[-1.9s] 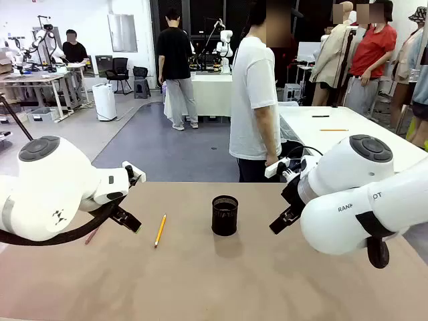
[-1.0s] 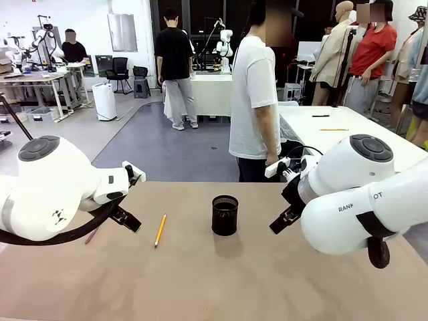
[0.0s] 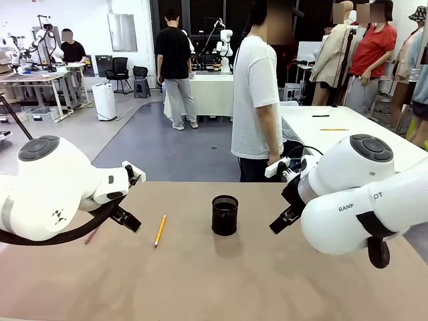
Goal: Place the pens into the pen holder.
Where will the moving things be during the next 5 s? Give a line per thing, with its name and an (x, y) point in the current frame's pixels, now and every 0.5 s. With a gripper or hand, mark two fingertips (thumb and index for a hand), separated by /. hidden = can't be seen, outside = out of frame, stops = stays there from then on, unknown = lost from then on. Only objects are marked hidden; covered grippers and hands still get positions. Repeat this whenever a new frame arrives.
robot's left gripper: (136, 230)/(115, 216) (139, 231)/(118, 215) (145, 216)/(131, 195) (140, 195)/(129, 171) (143, 200)/(132, 176) (143, 202)/(132, 179) (124, 183)/(117, 166) (115, 166)/(109, 151) (111, 161)/(105, 145) (104, 153)/(98, 137) (104, 151)/(98, 135)
robot's right gripper: (294, 214)/(273, 230) (291, 217)/(270, 233) (278, 211)/(259, 225) (291, 188)/(275, 199) (293, 186)/(277, 197) (294, 185)/(278, 196) (305, 168)/(296, 176) (324, 155)/(317, 165) (326, 147)/(320, 158) (325, 140)/(319, 151) (326, 140)/(320, 151)

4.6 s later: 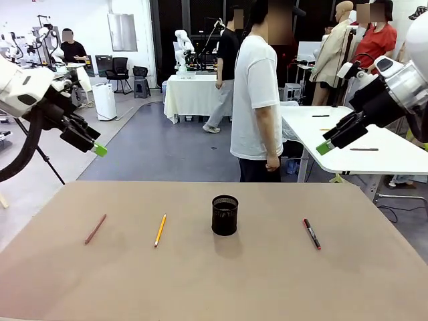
yellow pencil: (334, 130) (334, 130) (334, 130) (334, 130) (334, 130) (334, 130) (334, 130) (334, 130) (334, 130) (324, 121) (301, 114)
black marker with red cap: (320, 116) (320, 116) (320, 116) (320, 116) (320, 116) (319, 102) (303, 106) (305, 113) (305, 117) (309, 120) (303, 113)
hand on the left: (278, 166)/(275, 171) (282, 164)/(278, 169) (285, 162)/(282, 167) (274, 165)/(271, 169) (268, 166)/(265, 171) (288, 143)/(286, 147) (306, 107)/(305, 112) (310, 114)/(307, 118) (308, 119)/(305, 123) (312, 120)/(310, 124) (311, 111)/(312, 116)
hand on the right: outside outside outside (308, 108)/(312, 106) (317, 116)/(322, 116) (318, 102)/(322, 102) (302, 104)/(307, 104) (300, 107)/(304, 107) (323, 125)/(328, 124) (322, 121)/(327, 121) (299, 114)/(303, 118)
robot's left gripper: (104, 153)/(98, 136) (104, 151)/(98, 135) (104, 151)/(98, 135) (103, 153)/(97, 137) (108, 174)/(90, 163) (118, 173)/(98, 166) (117, 177)/(95, 171) (116, 188)/(90, 190) (114, 201)/(89, 202) (109, 216)/(84, 215) (111, 224)/(87, 222)

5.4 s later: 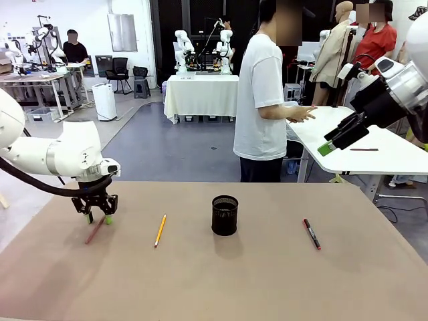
reddish-brown pencil: (96, 229) (96, 229) (104, 224) (121, 203) (130, 195) (138, 187) (143, 177) (134, 154) (125, 130) stops
yellow pencil: (294, 118) hidden hidden (292, 102) (286, 107) (280, 112) (269, 119) (239, 133) (209, 147) (213, 176) (217, 205)
black marker with red cap: (296, 117) hidden hidden (296, 98) (290, 103) (283, 108) (278, 115) (280, 125) (282, 136) (271, 139) (260, 142)
dark brown pen: (364, 150) (364, 150) hidden (294, 101) (288, 106) (281, 112) (277, 118) (281, 126) (284, 134) (274, 138) (263, 142)
hand on the left: (315, 108)/(315, 118) (356, 148)/(361, 145) (343, 134)/(345, 137) (296, 103)/(294, 109) (290, 108)/(289, 113) (284, 112)/(283, 118) (272, 118)/(271, 123) (237, 127)/(238, 132) (202, 137)/(204, 141) (227, 137)/(228, 145) (251, 138)/(253, 148)
hand on the right: (296, 117)/(299, 120) outside outside (294, 97)/(298, 100) (289, 102)/(291, 107) (283, 108)/(285, 114) (279, 114)/(280, 122) (280, 125)/(279, 131) (282, 136)/(278, 141) (272, 138)/(268, 143) (262, 140)/(258, 146)
robot's left gripper: (107, 223)/(90, 222) (100, 225)/(96, 224) (108, 220)/(105, 220) (129, 197)/(127, 198) (142, 183)/(142, 183) (151, 177)/(152, 176) (153, 166)/(153, 165) (134, 134)/(136, 133) (125, 124)/(126, 122) stops

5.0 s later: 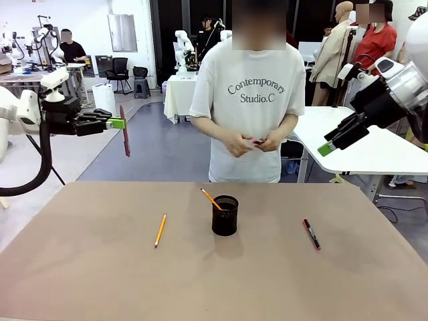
reddish-brown pencil: (125, 131) (125, 131) (125, 131) (125, 131) (125, 131) (125, 131) (125, 131) (125, 131) (125, 131) (125, 131) (152, 134)
black marker with red cap: (260, 142) (247, 147) (217, 192) (221, 212) stops
dark brown pen: (263, 142) (269, 151) (280, 151) (266, 144) (255, 144) (215, 170) (220, 195) (222, 211) stops
hand on the left: (251, 138)/(253, 148) (242, 143)/(239, 148) (213, 182)/(213, 188) (251, 142)/(245, 153) (256, 144)/(253, 149) (209, 154)/(206, 160) (208, 166)/(204, 171) (187, 179)/(179, 180) outside outside outside
hand on the right: (262, 140)/(258, 146) (269, 150)/(264, 157) (280, 148)/(277, 156) (266, 143)/(263, 150) (257, 141)/(254, 152) (270, 159)/(272, 169) (271, 172)/(273, 178) outside outside outside outside
robot's left gripper: (125, 125)/(126, 123) (125, 125)/(126, 123) (125, 125)/(126, 123) (125, 125)/(126, 123) (125, 125)/(126, 123) (125, 125)/(126, 123) (125, 125)/(126, 123) (125, 125)/(126, 123) (125, 125)/(126, 123) (125, 125)/(126, 123) (152, 128)/(153, 126)

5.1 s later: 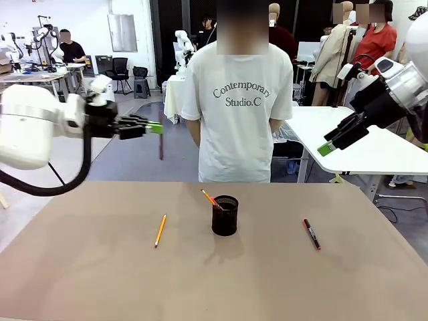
reddish-brown pencil: (161, 135) (207, 158) (222, 166) (224, 167) (231, 173) (232, 183) (231, 186) (230, 198) (229, 215) stops
robot's left gripper: (165, 130)/(166, 129) (212, 154)/(212, 153) (224, 161)/(224, 159) (224, 163)/(225, 161) (234, 166)/(234, 165) (234, 177)/(234, 175) (233, 180)/(232, 178) (232, 185)/(231, 178) (230, 188)/(228, 174) (226, 190)/(225, 173) (191, 184)/(192, 169)

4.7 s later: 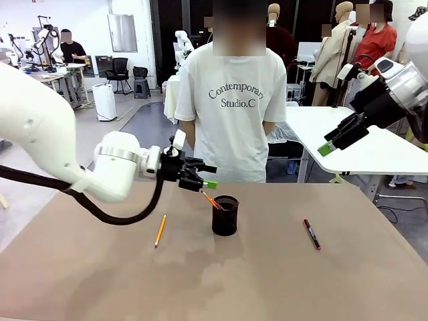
robot's left gripper: (218, 186)/(218, 170) (170, 181)/(172, 166) (144, 168)/(148, 154) (120, 161)/(129, 145) stops
robot's right gripper: (327, 140)/(321, 152) (327, 140)/(321, 152) (327, 140)/(321, 152) (327, 140)/(321, 152) (327, 140)/(321, 152) (327, 140)/(321, 152) (327, 140)/(321, 152) (327, 140)/(321, 152) (308, 153)/(293, 159) (328, 164)/(305, 171) (340, 175)/(316, 183)

